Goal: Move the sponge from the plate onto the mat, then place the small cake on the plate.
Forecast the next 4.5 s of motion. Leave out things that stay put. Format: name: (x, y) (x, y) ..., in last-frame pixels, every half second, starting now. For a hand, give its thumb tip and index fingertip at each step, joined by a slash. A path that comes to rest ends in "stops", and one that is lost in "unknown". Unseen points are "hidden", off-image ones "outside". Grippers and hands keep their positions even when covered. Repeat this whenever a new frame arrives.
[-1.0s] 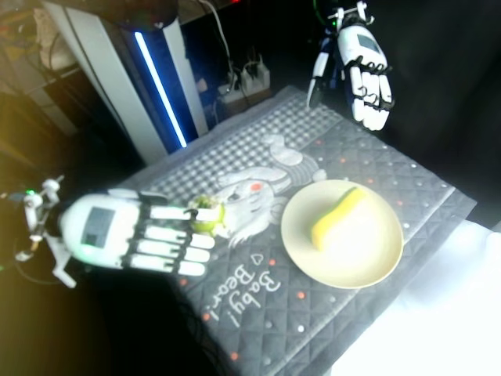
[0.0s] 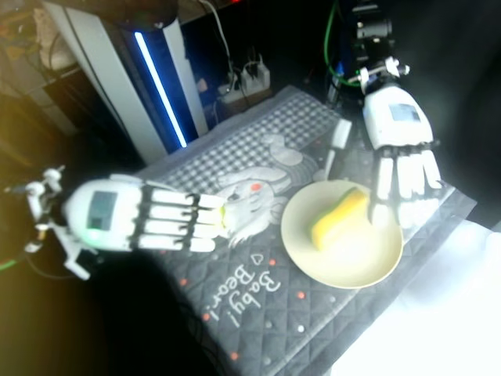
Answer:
yellow sponge: (342, 221) (335, 217) (330, 167) (306, 137) (297, 146) (291, 141) stops
left robot hand: (172, 190)/(223, 201) (176, 193)/(226, 202) (175, 192)/(224, 202) (176, 179)/(229, 192) (200, 176)/(245, 185) (202, 198)/(226, 203) (231, 194)/(261, 195) (323, 206)/(354, 201) (329, 216)/(372, 212) (313, 192)/(383, 182)
right robot hand: (326, 179)/(379, 225) (329, 191)/(364, 221) (328, 141)/(354, 165) (305, 114)/(318, 135) (293, 122)/(318, 147) (295, 111)/(345, 132) (293, 106)/(345, 129) (295, 107)/(341, 128) (295, 107)/(337, 130) (301, 106)/(347, 125)

